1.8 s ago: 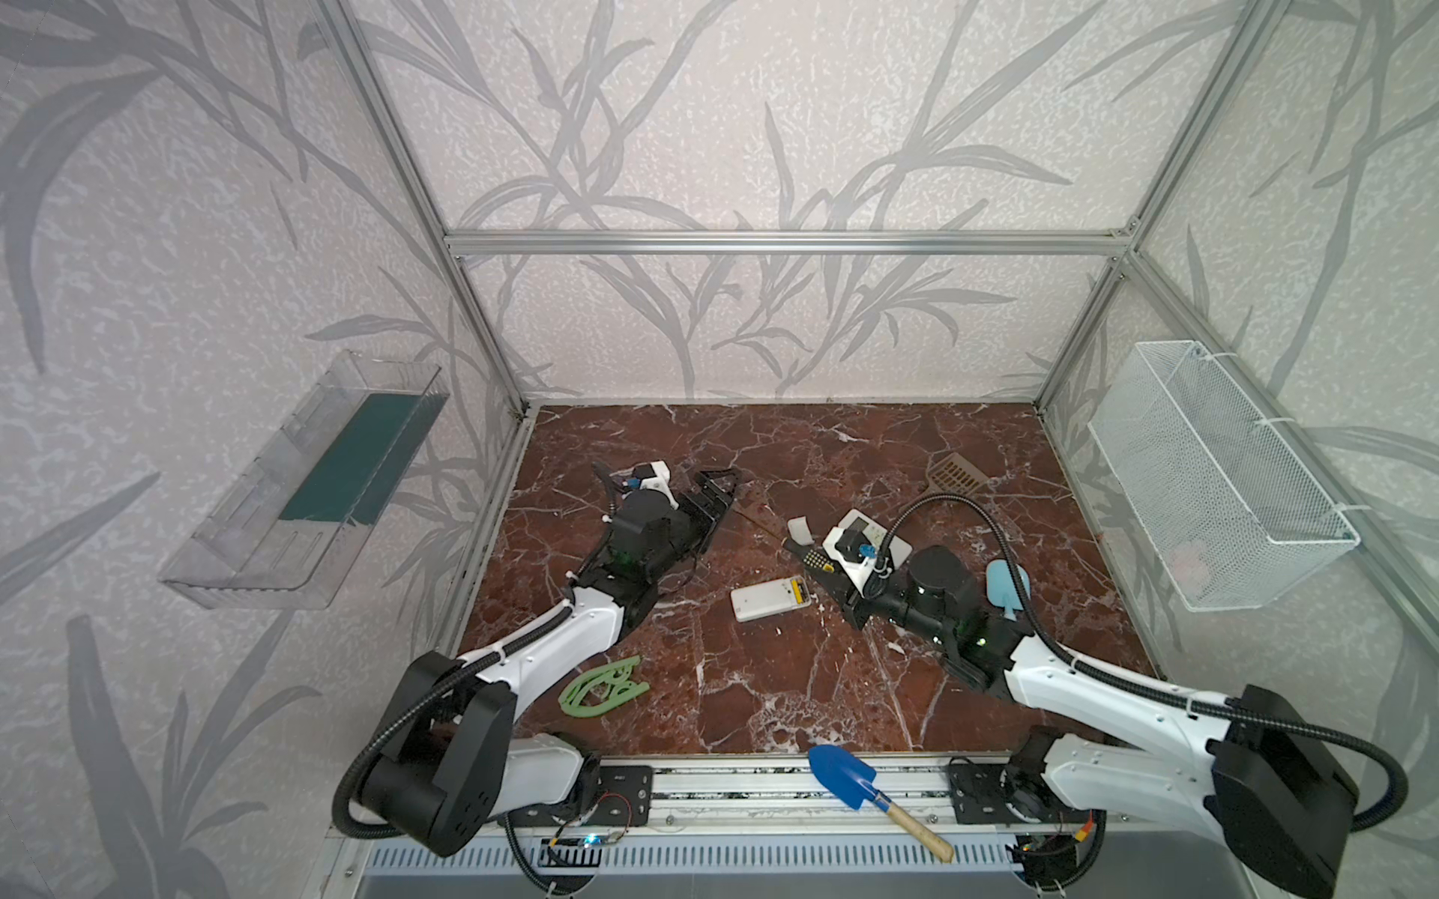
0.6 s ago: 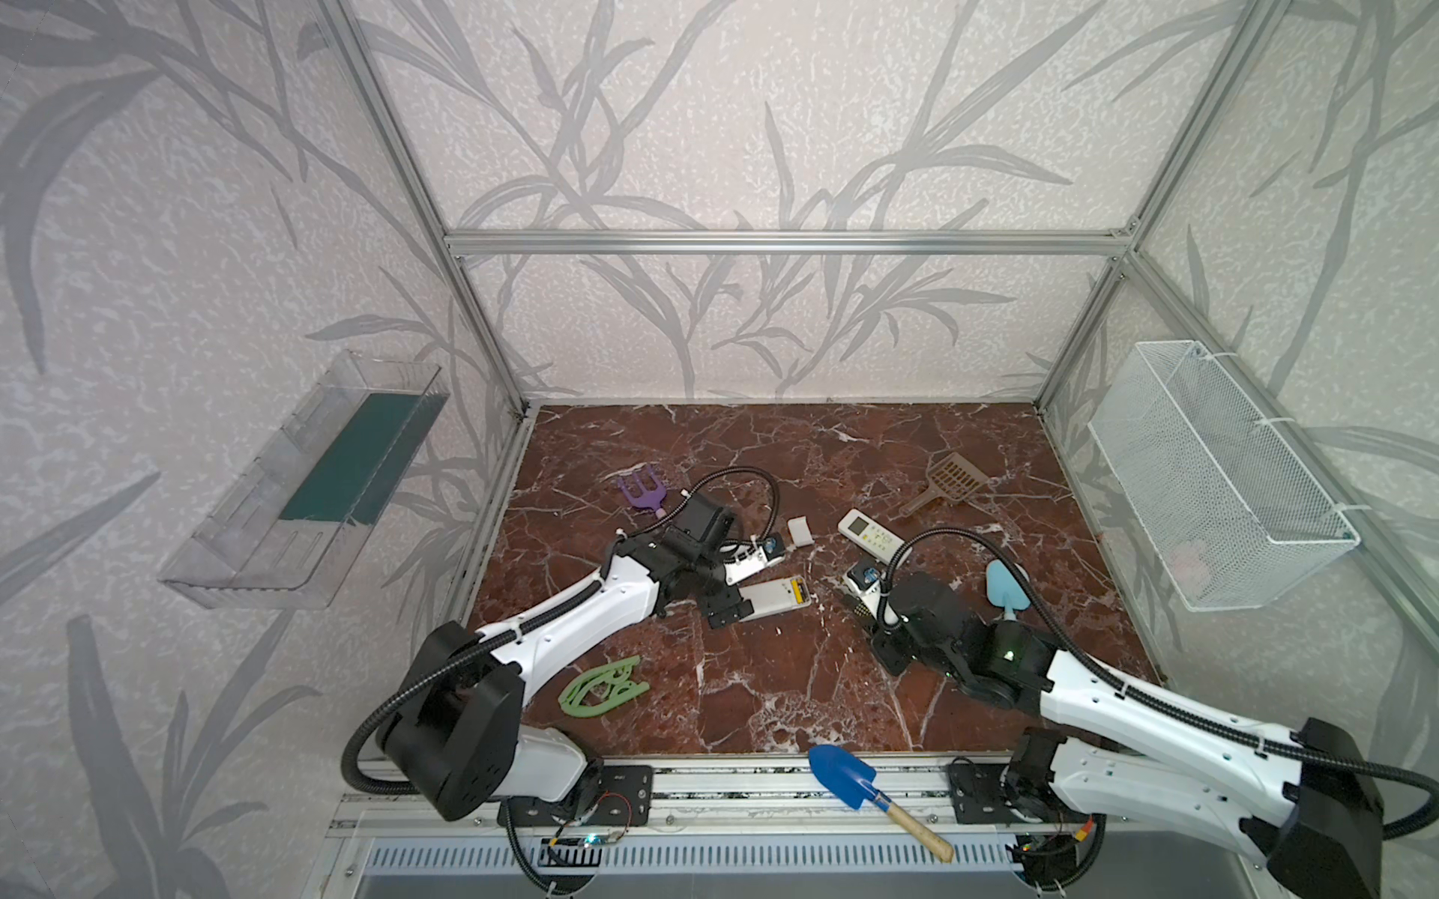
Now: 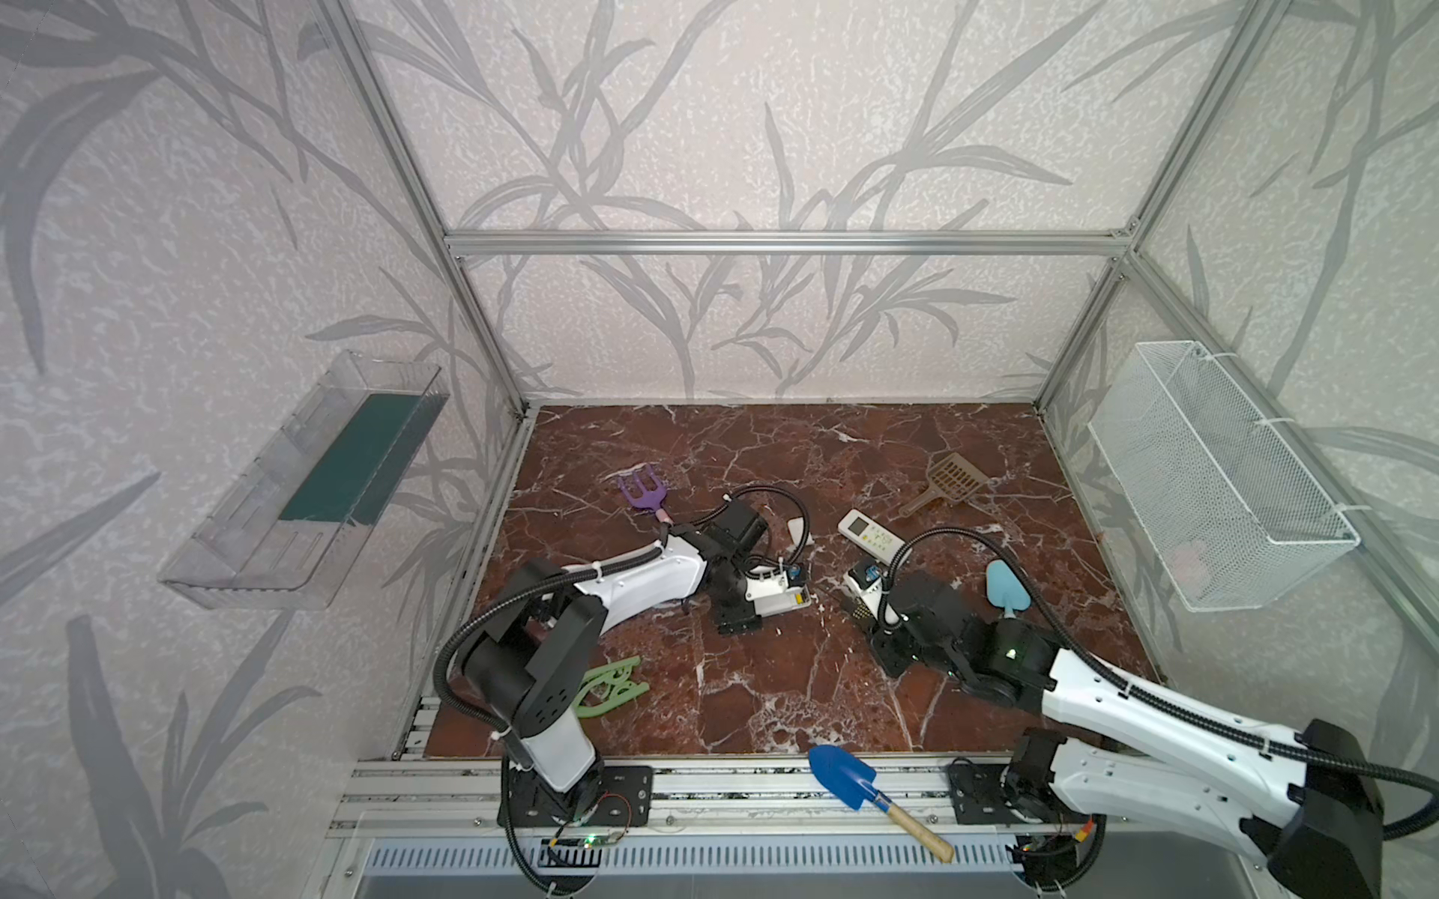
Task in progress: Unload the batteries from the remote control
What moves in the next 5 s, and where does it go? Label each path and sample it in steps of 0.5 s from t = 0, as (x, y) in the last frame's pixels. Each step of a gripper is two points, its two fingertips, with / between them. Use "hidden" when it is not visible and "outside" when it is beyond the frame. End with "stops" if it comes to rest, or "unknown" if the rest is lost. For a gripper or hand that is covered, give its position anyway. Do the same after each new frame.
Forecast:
black and yellow screwdriver: (854, 611) (852, 609) (849, 612) (849, 615) (851, 614) (855, 610) (860, 620) (854, 645) stops
robot's left gripper: (752, 587)/(757, 629) (757, 588)/(768, 624) (757, 588)/(776, 619) (765, 601)/(786, 630) (768, 605)/(787, 633) (777, 609)/(791, 638) stops
robot's right gripper: (856, 622)/(866, 612) (856, 629)/(867, 618) (857, 628)/(867, 617) (857, 632)/(867, 622) (850, 632)/(859, 621) (866, 618)/(876, 607) (868, 646)/(879, 636) (862, 674)/(872, 662) stops

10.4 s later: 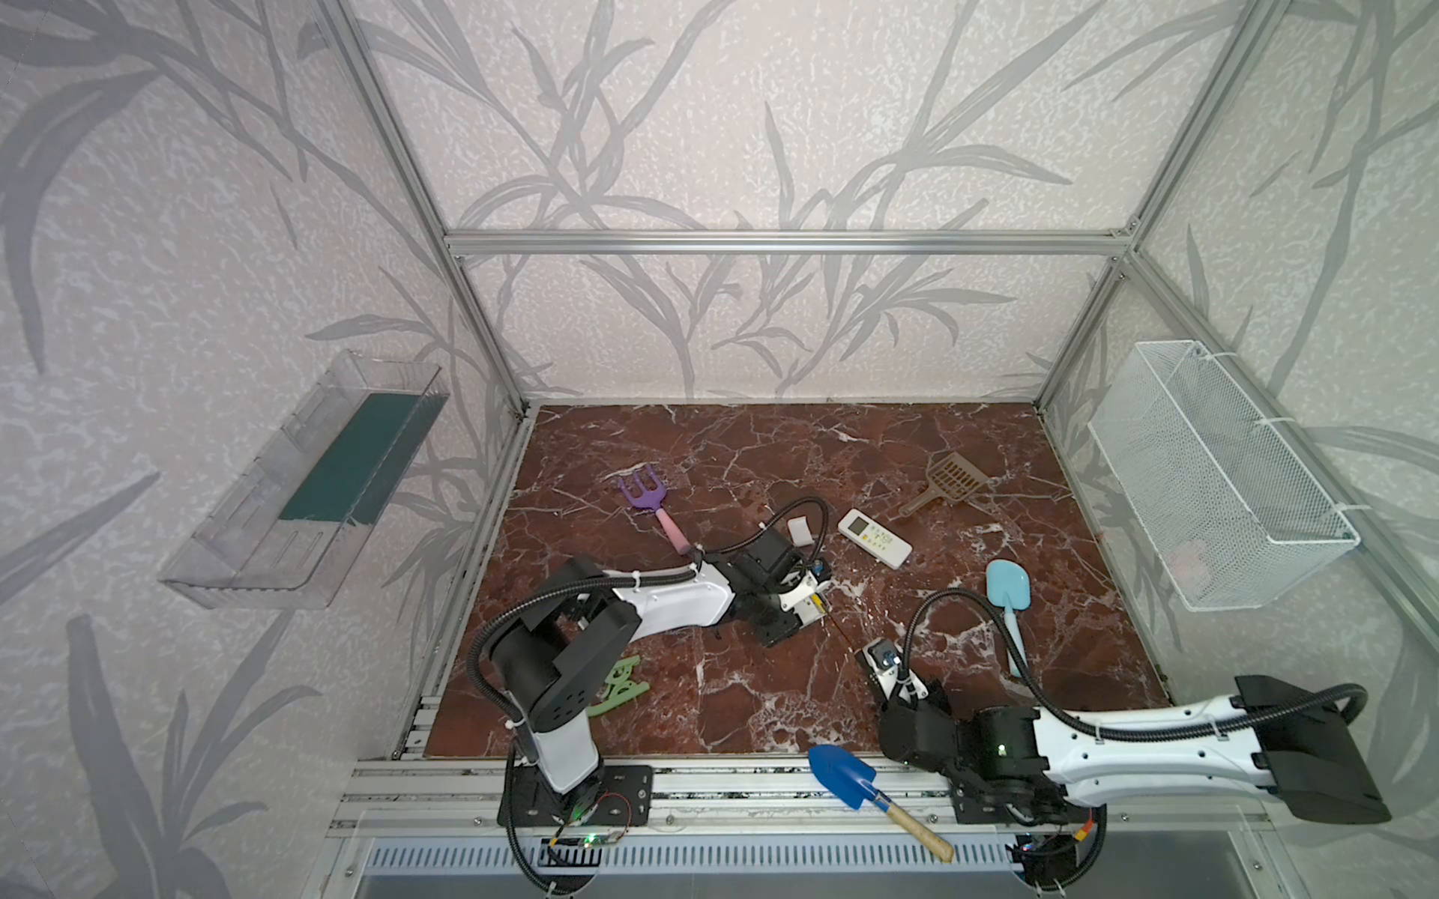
yellow battery: (818, 602) (818, 602) (818, 602) (831, 594) (843, 587) (872, 567) stops
black and yellow screwdriver: (866, 659) (861, 656) (857, 654) (859, 652) (861, 650) (886, 641) (915, 632) (896, 641) (869, 651) (857, 650) (847, 647)
robot's right gripper: (871, 685)/(882, 676) (866, 686)/(877, 678) (864, 680)/(876, 673) (852, 668)/(864, 662) (860, 658)/(872, 652) (875, 655)/(888, 650) (936, 630)/(950, 631) (888, 653)/(900, 648) (857, 663)/(869, 658) stops

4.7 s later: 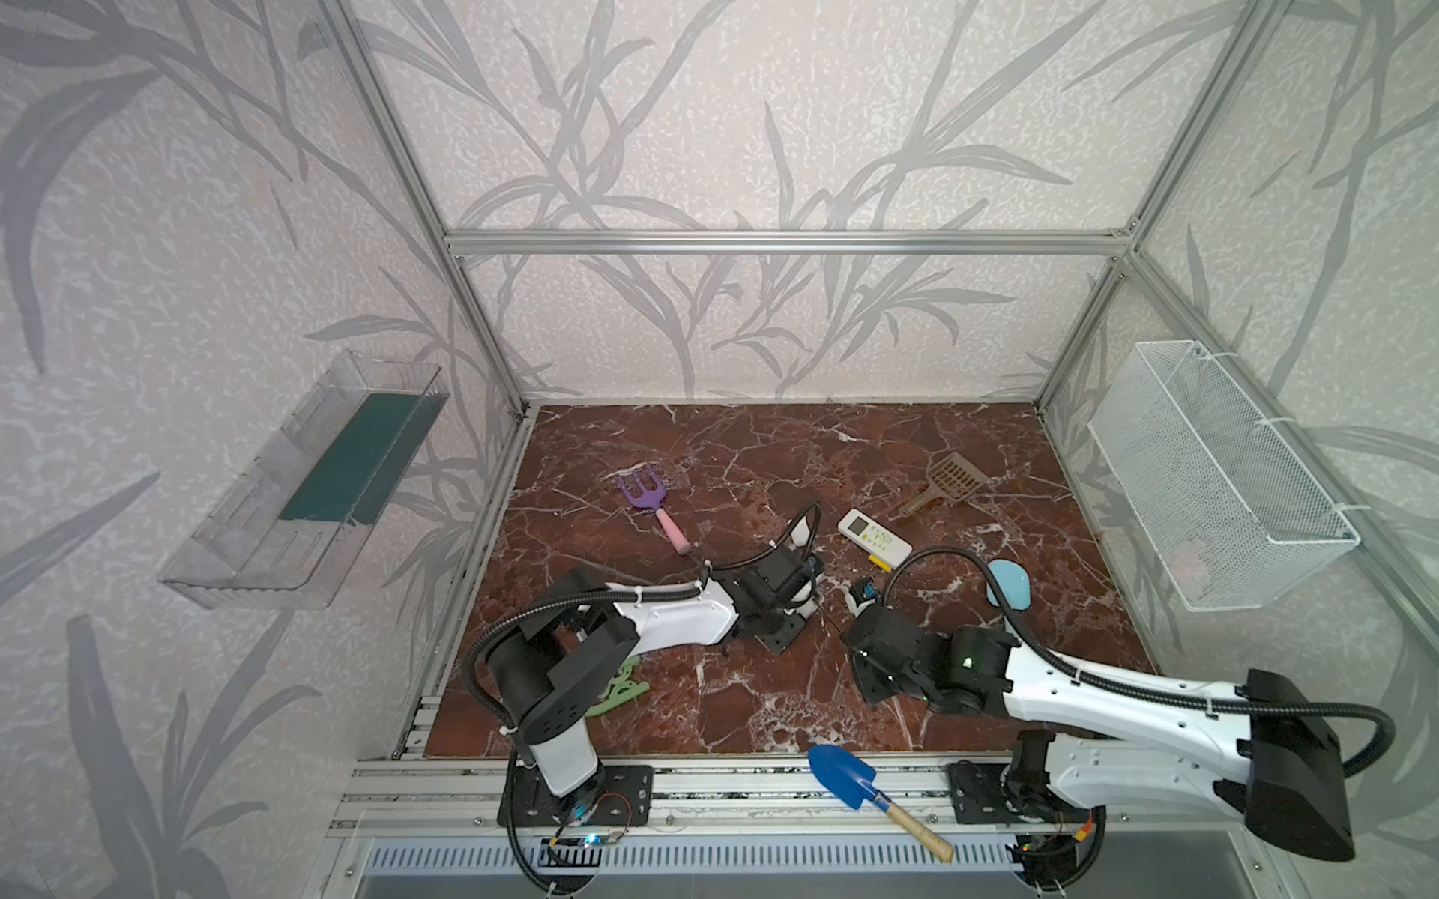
black and yellow screwdriver: (852, 650) (843, 645) (835, 642) (845, 639) (885, 634) (924, 629) stops
robot's left gripper: (778, 611)/(798, 631) (783, 613)/(802, 633) (784, 614)/(804, 633) (784, 613)/(804, 632) (784, 611)/(805, 630) (785, 602)/(804, 621) (792, 585)/(810, 604) (785, 577)/(819, 612) (799, 568)/(831, 608) (827, 529)/(842, 583) (848, 513)/(844, 561)
robot's right gripper: (852, 662)/(865, 656) (849, 661)/(862, 656) (841, 660)/(854, 655) (844, 653)/(857, 648) (891, 613)/(905, 610) (920, 633)/(934, 633) (925, 630)/(939, 631) (912, 626)/(926, 628) (896, 625)/(931, 632) (898, 611)/(951, 614) (911, 614)/(963, 613)

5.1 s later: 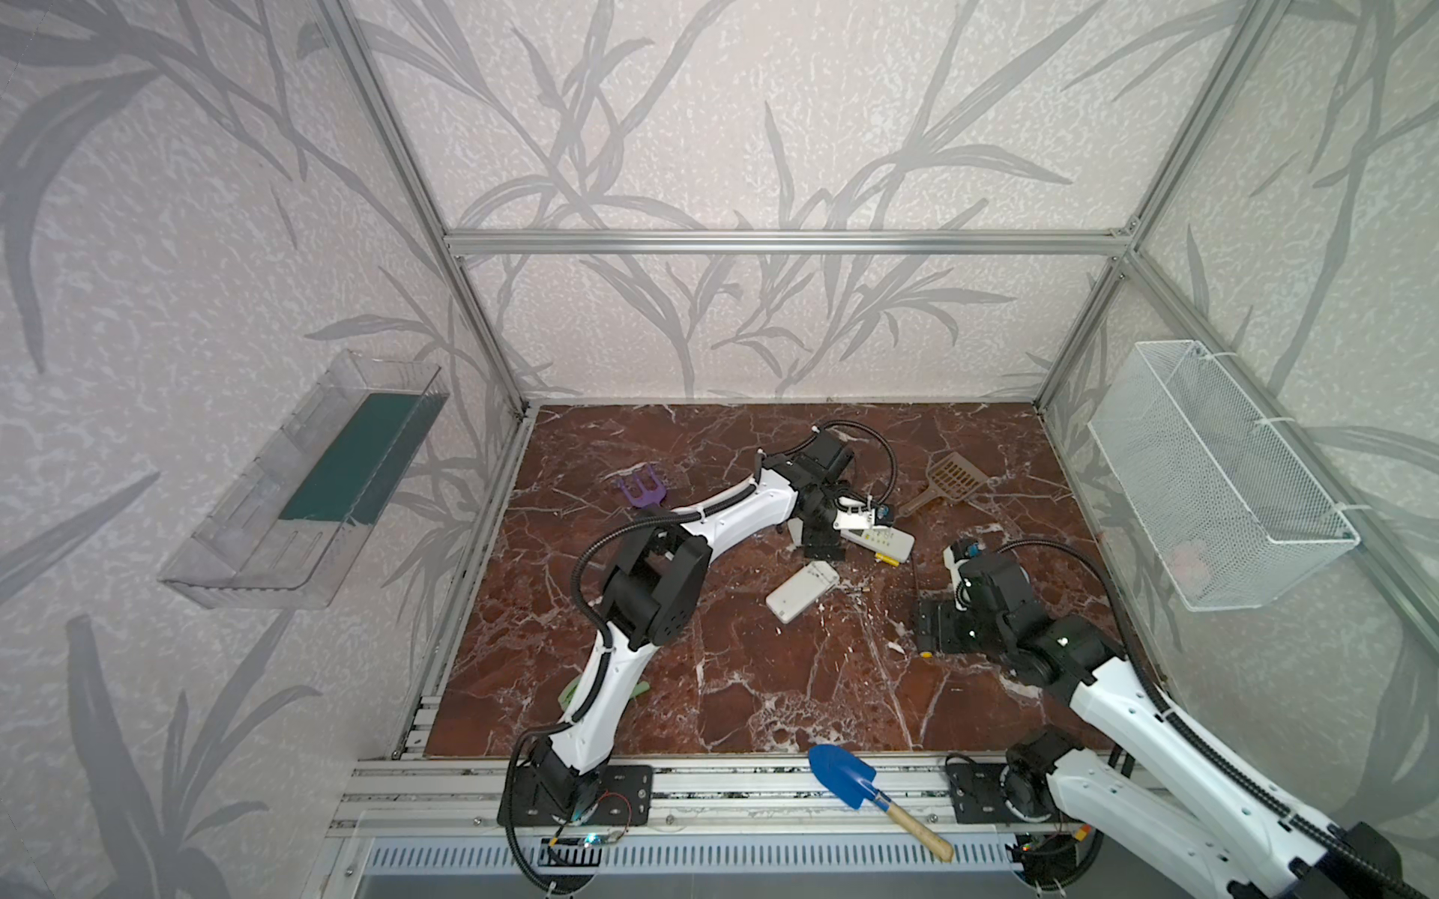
white remote with display and buttons: (877, 537) (877, 537) (877, 537) (877, 537) (877, 537) (877, 537) (877, 537) (876, 537) (877, 533) (866, 529) (846, 536)
robot's left gripper: (850, 511)/(846, 558) (859, 499)/(853, 543) (862, 515)/(857, 556) (849, 489)/(852, 534) (827, 497)/(840, 542) (824, 492)/(841, 536) (820, 488)/(841, 532) (813, 490)/(835, 533) (804, 487)/(830, 529) (784, 488)/(822, 520) (761, 508)/(802, 523)
robot's right gripper: (910, 615)/(962, 613) (909, 614)/(958, 612) (900, 605)/(948, 600) (896, 559)/(936, 548) (875, 534)/(904, 515) (868, 540)/(891, 515) (859, 551)/(876, 523) (863, 548)/(876, 525) (866, 547)/(877, 526) (858, 534)/(870, 510) (835, 556)/(846, 527)

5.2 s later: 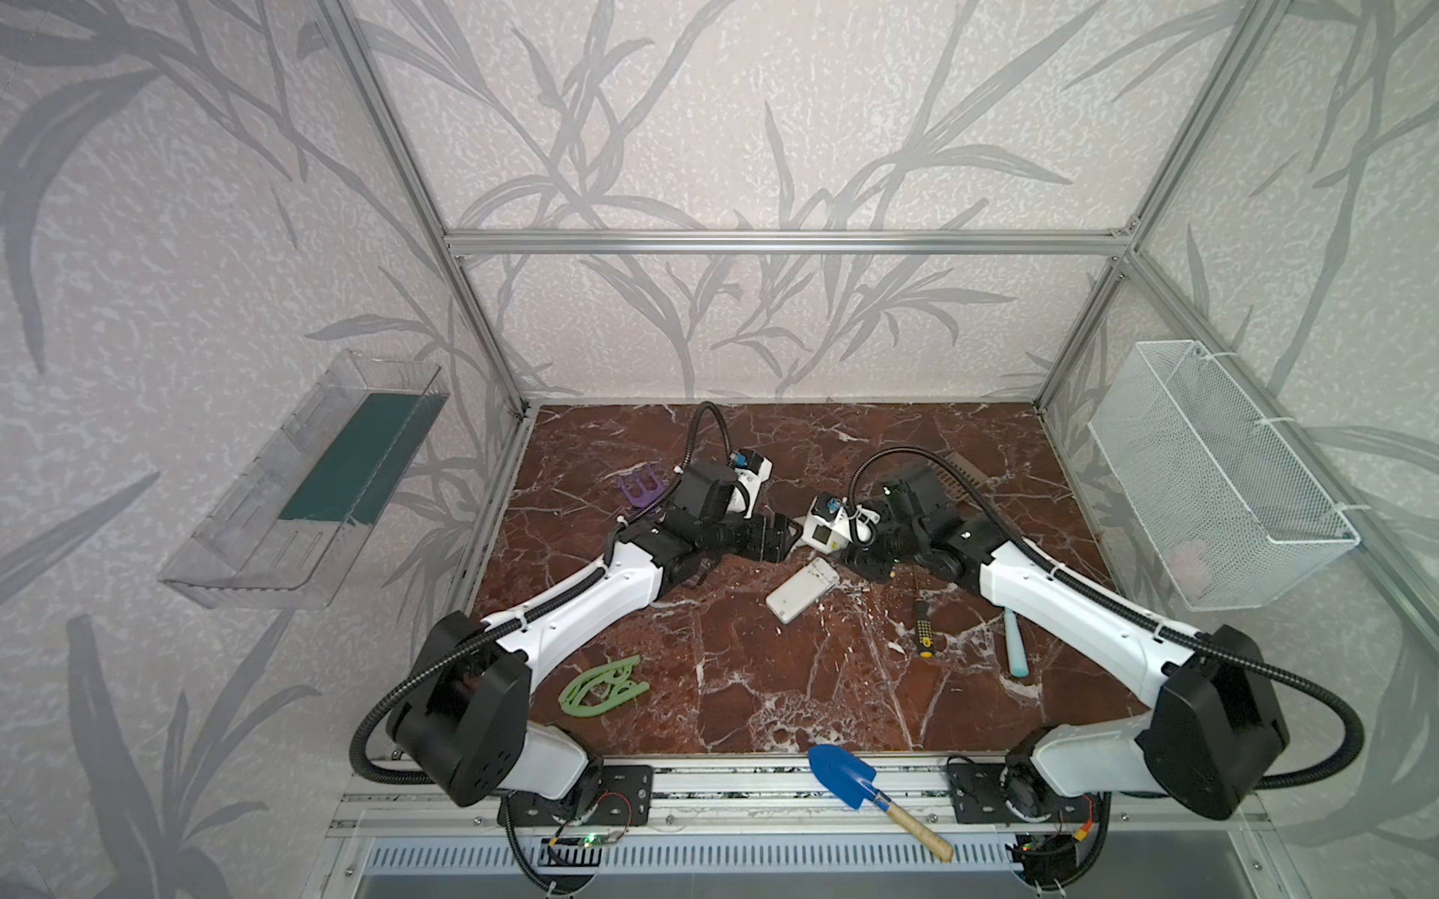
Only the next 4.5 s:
robot's left gripper: (764, 521)/(803, 531) (778, 524)/(807, 531) (792, 525)/(807, 528) (798, 523)/(804, 524) stops
robot's right gripper: (828, 555)/(839, 526) (814, 559)/(825, 529) (805, 557)/(816, 527) (805, 553)/(817, 523) (804, 555)/(819, 518) (819, 545)/(837, 507) (847, 538)/(866, 507) (850, 551)/(871, 517) (845, 554)/(863, 518) (839, 571)/(852, 536)

